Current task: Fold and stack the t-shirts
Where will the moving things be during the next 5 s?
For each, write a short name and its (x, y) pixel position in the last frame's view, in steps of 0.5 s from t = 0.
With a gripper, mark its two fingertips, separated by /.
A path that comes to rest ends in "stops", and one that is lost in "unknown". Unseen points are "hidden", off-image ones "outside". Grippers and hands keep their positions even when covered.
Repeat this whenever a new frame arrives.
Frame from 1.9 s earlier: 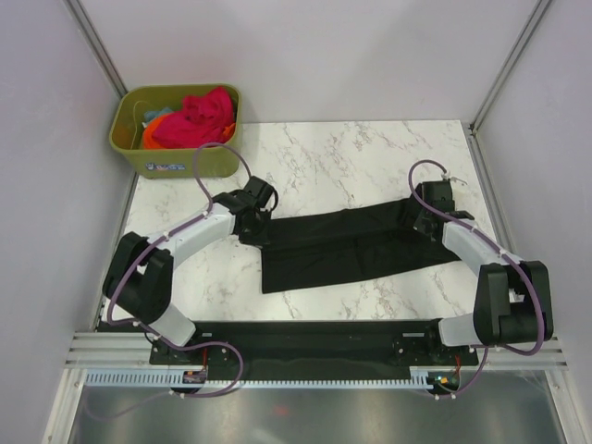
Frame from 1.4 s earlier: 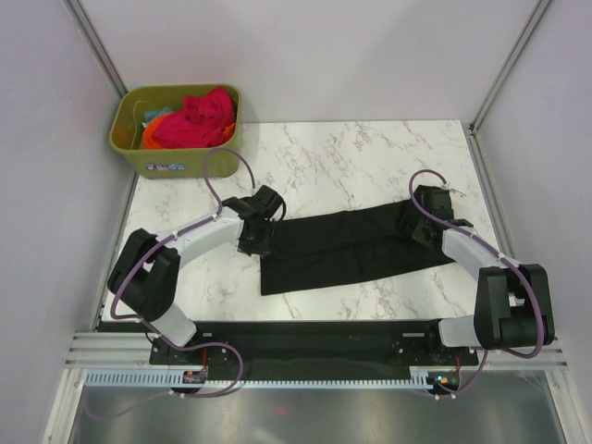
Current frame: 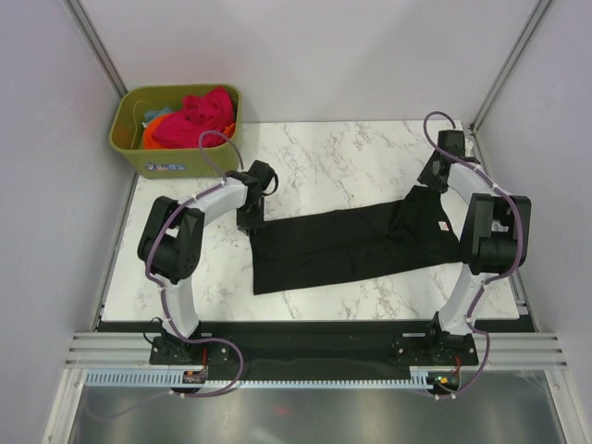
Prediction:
robot's left gripper: (248, 233)/(254, 233) (259, 218)/(266, 218) (256, 227)/(262, 226) (250, 214)/(263, 213) (257, 245)/(269, 244) (263, 250)/(267, 250) (261, 248)/(261, 248) (259, 248)/(261, 248) (254, 247)/(264, 247) (255, 224)/(271, 222) (263, 223)/(278, 222)
robot's right gripper: (423, 183)/(432, 187) (435, 188)/(442, 193) (444, 187)/(444, 187) (439, 178)/(443, 181) (434, 171)/(442, 176) (399, 194)/(412, 198) (406, 202)/(411, 204) (415, 202)/(418, 202) (423, 211)/(423, 211) (439, 223)/(440, 223) (419, 227)/(427, 232)

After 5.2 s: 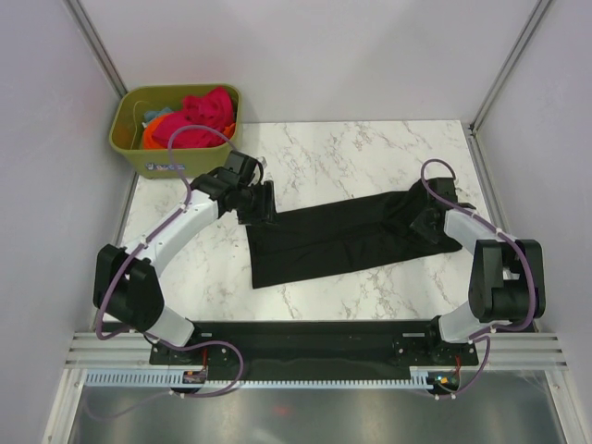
robot's right gripper: (416, 231)/(423, 236) (415, 222)/(421, 228) (415, 222)/(419, 226) (419, 222)/(419, 222) (427, 223)/(427, 223) (421, 238)/(421, 238) (420, 239)/(420, 239) (416, 231)/(419, 240) (426, 195)/(435, 204) (421, 192)/(429, 198) (422, 187)/(429, 192)

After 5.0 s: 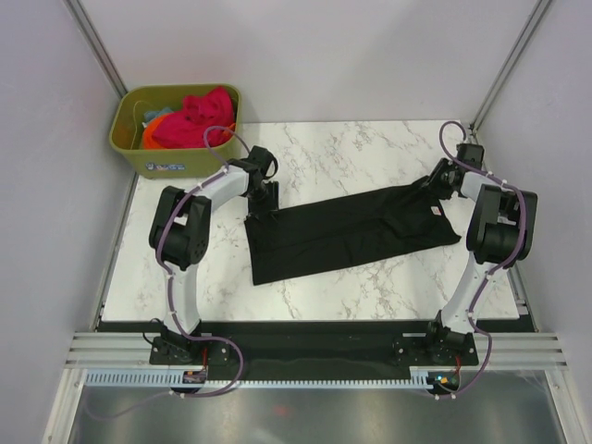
robot's left gripper: (265, 222)/(277, 221) (261, 198)/(275, 196) (251, 228)/(266, 227) (252, 226)/(266, 225) (251, 228)/(265, 226) (250, 228)/(264, 226) (250, 228)/(264, 227) (250, 228)/(264, 227) (262, 218)/(276, 216) (269, 228)/(282, 225) (266, 229)/(279, 226)
robot's right gripper: (422, 188)/(428, 192) (414, 185)/(418, 186) (399, 246)/(399, 246) (395, 239)/(402, 240) (394, 230)/(400, 232) (395, 231)/(400, 233) (398, 233)/(398, 233) (396, 236)/(397, 236) (412, 207)/(423, 213) (422, 212)/(438, 222) (416, 209)/(429, 218)

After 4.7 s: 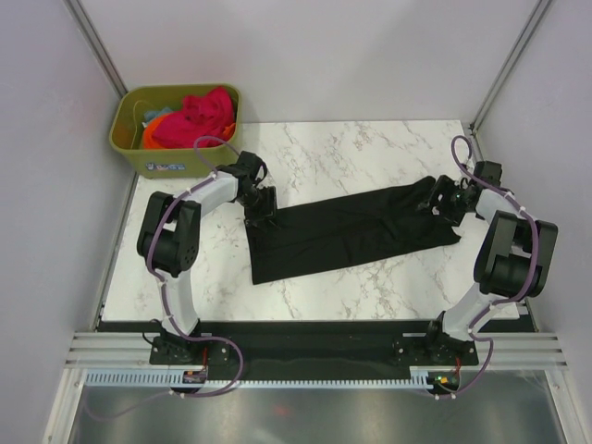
robot's left gripper: (267, 230)/(280, 227) (266, 229)/(278, 226) (264, 229)/(276, 226) (262, 229)/(274, 226) (262, 229)/(274, 227) (262, 229)/(274, 227) (262, 229)/(274, 227) (262, 228)/(275, 225) (324, 224)/(336, 223) (356, 238)/(367, 232) (383, 237)/(394, 232)
robot's right gripper: (418, 209)/(434, 218) (416, 212)/(428, 220) (420, 224)/(424, 229) (425, 225)/(431, 232) (421, 227)/(429, 237) (418, 221)/(427, 231) (412, 219)/(417, 224) (427, 209)/(431, 213) (423, 216)/(436, 225) (419, 211)/(432, 221) (417, 217)/(427, 226)

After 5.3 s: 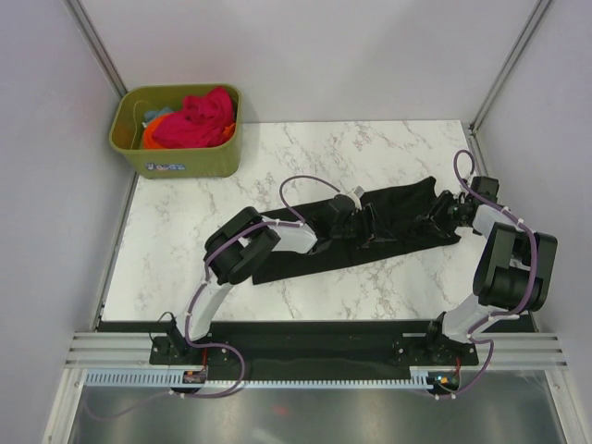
robot's left gripper: (385, 243)/(395, 238) (394, 237)/(403, 233) (390, 241)/(398, 236) (394, 237)/(398, 235) (395, 237)/(395, 237) (390, 240)/(397, 236) (393, 240)/(401, 236) (398, 236)/(400, 235) (399, 236)/(399, 236) (396, 236)/(396, 236) (391, 241)/(391, 241)
robot's right gripper: (415, 220)/(422, 227) (420, 218)/(425, 223) (422, 220)/(424, 223) (422, 220)/(424, 222) (424, 218)/(427, 220) (425, 230)/(426, 231) (426, 231)/(429, 234) (427, 232)/(430, 235) (430, 230)/(430, 230) (428, 232)/(428, 232) (429, 239)/(429, 239)

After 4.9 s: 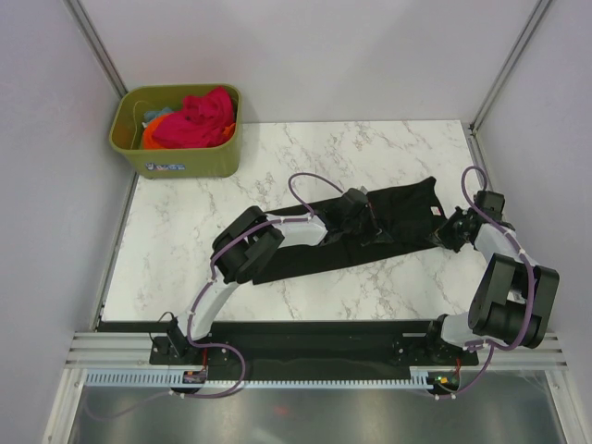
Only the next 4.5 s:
black t-shirt: (353, 231) (353, 231) (353, 231) (353, 231) (348, 229) (350, 219) (354, 212) (355, 210) (350, 213) (345, 217)
robot's left gripper: (392, 240)/(392, 240) (384, 248)/(390, 245) (348, 213)/(356, 208) (283, 222)/(291, 216) (269, 226)/(277, 220) (268, 208)/(279, 201) (268, 232)/(277, 227) (291, 257)/(296, 256) (297, 281)/(301, 280) (295, 281)/(304, 280)
robot's right gripper: (428, 238)/(428, 238) (428, 243)/(429, 244) (438, 202)/(443, 208) (430, 181)/(436, 187) (430, 178)/(430, 178) (422, 159)/(422, 159) (417, 145)/(418, 146) (442, 140)/(446, 146) (430, 210)/(436, 217) (451, 185)/(458, 194)

